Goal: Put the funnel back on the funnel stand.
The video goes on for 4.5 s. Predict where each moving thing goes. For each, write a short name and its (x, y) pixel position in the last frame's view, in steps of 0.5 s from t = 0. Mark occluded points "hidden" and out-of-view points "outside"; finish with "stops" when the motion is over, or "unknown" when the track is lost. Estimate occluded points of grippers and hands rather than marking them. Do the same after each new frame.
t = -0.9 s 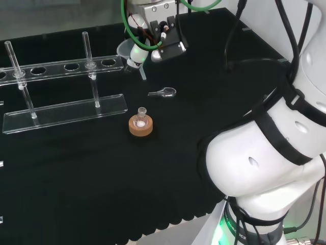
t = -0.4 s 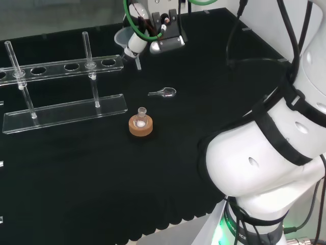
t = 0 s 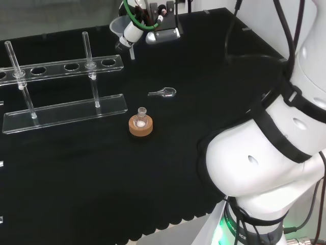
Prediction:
translucent plastic funnel: (123, 32) (115, 30) (108, 31) (107, 35) (107, 38) (106, 41) (107, 46) (108, 51) (108, 55) (108, 58)
robot's hand: (126, 39) (118, 37) (110, 38) (106, 39) (105, 40) (107, 48) (107, 55) (108, 54) (105, 44) (105, 31)

